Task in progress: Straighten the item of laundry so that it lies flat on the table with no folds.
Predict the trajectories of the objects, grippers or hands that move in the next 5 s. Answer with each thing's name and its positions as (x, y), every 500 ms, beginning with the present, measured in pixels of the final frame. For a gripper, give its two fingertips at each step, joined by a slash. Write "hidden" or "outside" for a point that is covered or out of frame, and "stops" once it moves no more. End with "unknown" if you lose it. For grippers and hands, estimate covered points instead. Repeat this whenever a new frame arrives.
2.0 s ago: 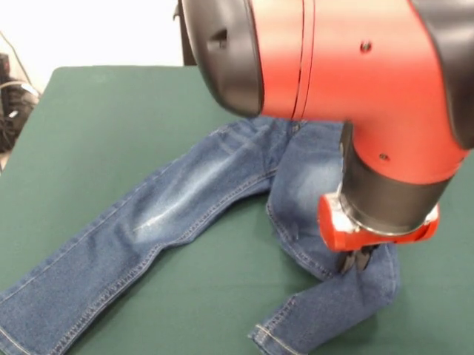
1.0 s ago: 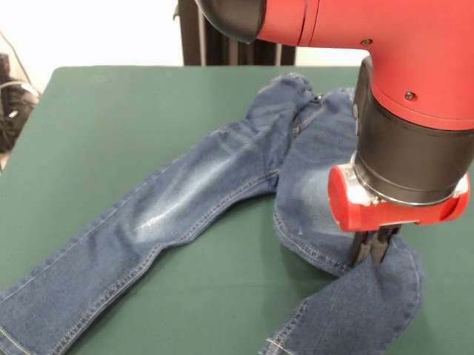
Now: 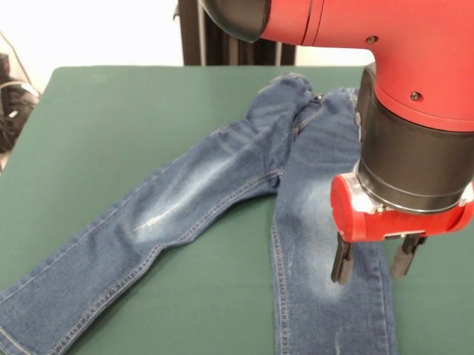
gripper: (401, 283)/(357, 287) (401, 284)/(357, 287) (405, 289)/(362, 293) (402, 283)/(363, 287) (388, 250)/(353, 254) (368, 212)/(336, 215) (353, 194)/(322, 196) (349, 186)/(319, 189) (350, 172)/(320, 175) (357, 167)/(327, 169) (367, 151)/(337, 153)

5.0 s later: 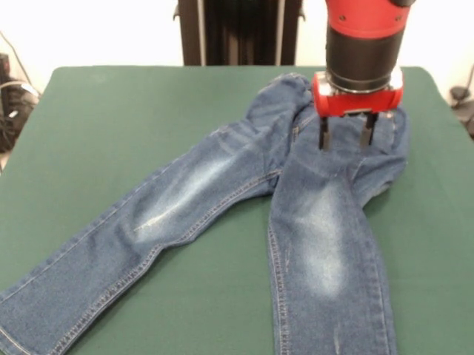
gripper: (367, 151)/(337, 153) (377, 131)/(347, 134) (392, 128)/(363, 131) (389, 129)/(362, 131) (358, 130)/(332, 130) (343, 135)/(318, 134) (327, 146)/(311, 145) (319, 147)/(319, 147) (327, 141)/(327, 141) (355, 128)/(355, 128) (363, 127)/(363, 127)

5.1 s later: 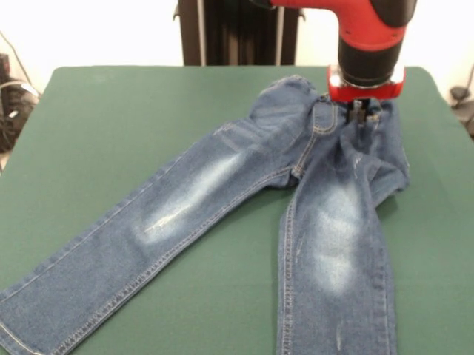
gripper: (363, 127)/(363, 127) (362, 127)/(362, 127) (363, 126)/(363, 126) (376, 125)/(349, 125) (376, 124)/(349, 124) (392, 111)/(364, 113) (410, 103)/(382, 105) (403, 109)/(377, 111) (395, 115)/(370, 117) (379, 125)/(379, 125) (383, 124)/(383, 124)

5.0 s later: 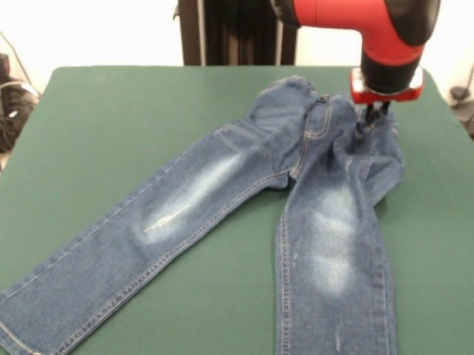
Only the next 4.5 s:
blue jeans: (246, 224) (249, 222) (254, 220) (264, 218) (277, 214) (289, 211) (293, 214) stops
gripper: (383, 124)/(383, 124) (406, 112)/(405, 112) (422, 103)/(422, 103) (440, 97)/(439, 97) (455, 86)/(455, 86) (454, 74)/(454, 74) (470, 69)/(440, 73) (471, 67)/(442, 71) (456, 64)/(427, 67) (401, 65)/(371, 65)

